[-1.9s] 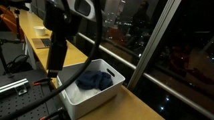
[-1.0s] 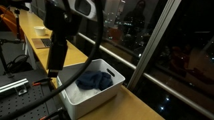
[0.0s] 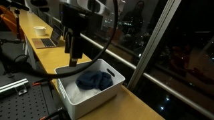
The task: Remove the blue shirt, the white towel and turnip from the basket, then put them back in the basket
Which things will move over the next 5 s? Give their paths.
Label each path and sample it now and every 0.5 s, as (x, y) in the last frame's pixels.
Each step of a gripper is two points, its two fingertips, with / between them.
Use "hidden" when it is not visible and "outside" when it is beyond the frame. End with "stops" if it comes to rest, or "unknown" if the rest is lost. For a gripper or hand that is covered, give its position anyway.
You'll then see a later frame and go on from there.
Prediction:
blue shirt: (94, 80) (94, 80) (94, 80) (94, 81) (94, 81) (94, 81) (92, 75) (85, 60) (68, 38) (59, 26) (64, 31)
gripper: (72, 67)/(68, 54) (90, 62)/(82, 55) (92, 72)/(85, 65) (91, 81)/(84, 74) (89, 84)/(85, 80) (85, 83)/(85, 83) (84, 66)/(84, 65) (81, 31)/(80, 31) outside outside outside

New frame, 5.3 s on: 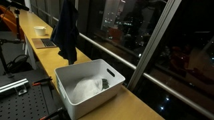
blue shirt: (66, 34) (60, 63) (60, 65) stops
white towel: (86, 91) (86, 91) (86, 91) (86, 91) (86, 91) (86, 91) (87, 91) (88, 90) (91, 79) (89, 55) (79, 28)
plush turnip with green leaves: (97, 85) (97, 85) (97, 85) (97, 85) (97, 85) (97, 85) (98, 86) (98, 85) (98, 73) (99, 63) hidden
gripper: (69, 2)/(69, 2) (78, 5)/(71, 5) (100, 24)/(87, 24) (101, 60)/(89, 55) (98, 80)/(87, 74) (94, 90)/(84, 83) (93, 93)/(86, 88) (92, 90)/(89, 87) (96, 77)/(93, 75) (97, 48)/(93, 46) (82, 15)/(78, 15)

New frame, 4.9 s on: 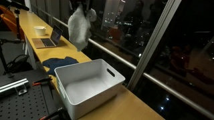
white towel: (81, 28) (71, 28) (70, 36) (67, 61) (67, 63) (67, 63) (67, 63) (67, 63) (67, 63) (67, 61) (71, 52)
plush turnip with green leaves: hidden (74, 22) hidden (75, 60) stops
gripper: (85, 18)/(80, 18) (73, 19)/(70, 19) (74, 28)/(68, 27) (76, 27)/(65, 25) (77, 32)/(66, 30) (78, 49)/(68, 48) (81, 63)/(72, 61) (81, 66)/(75, 64) (80, 65)/(78, 65) (78, 59)/(78, 59) (74, 39)/(73, 39)

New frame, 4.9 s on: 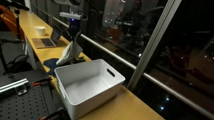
white towel: (70, 53) (76, 40) (81, 26) (89, 39) (85, 43) (83, 59) (77, 90) stops
gripper: (74, 42)/(73, 42) (78, 16)/(77, 16) outside (95, 3)/(94, 3) (92, 12)/(90, 12) (86, 19)/(85, 19) (84, 25)/(78, 24) (79, 26)/(65, 25) (75, 34)/(62, 33) (77, 43)/(66, 42) (83, 48)/(73, 47)

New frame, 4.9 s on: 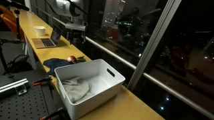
blue shirt: (60, 65) (60, 65) (60, 65) (60, 65) (61, 65) (69, 60) (78, 54) (88, 47) (94, 36) (93, 38) (89, 50)
plush turnip with green leaves: (75, 60) (75, 60) (75, 60) (76, 59) (77, 59) (81, 47) (86, 31) (92, 15) (104, 0) hidden hidden
gripper: (82, 46)/(72, 45) (82, 56)/(74, 54) (77, 58)/(69, 55) (76, 64)/(70, 61) (75, 63)/(73, 62) (79, 53)/(78, 53) (84, 39)/(83, 39) (93, 21)/(92, 21) outside outside outside

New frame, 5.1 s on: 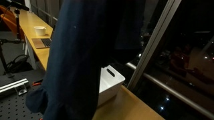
blue shirt: (89, 53) (104, 42) (102, 57) (98, 46) (100, 46) (99, 49) (100, 50) (100, 53) (95, 65) (91, 85) (91, 85)
plush turnip with green leaves: hidden hidden hidden hidden hidden hidden hidden (119, 1) (112, 5) (93, 87) (93, 87)
gripper: outside outside outside outside outside outside outside (115, 1)/(113, 1) (115, 6)/(107, 7) (118, 5)/(102, 6) (116, 5)/(101, 6)

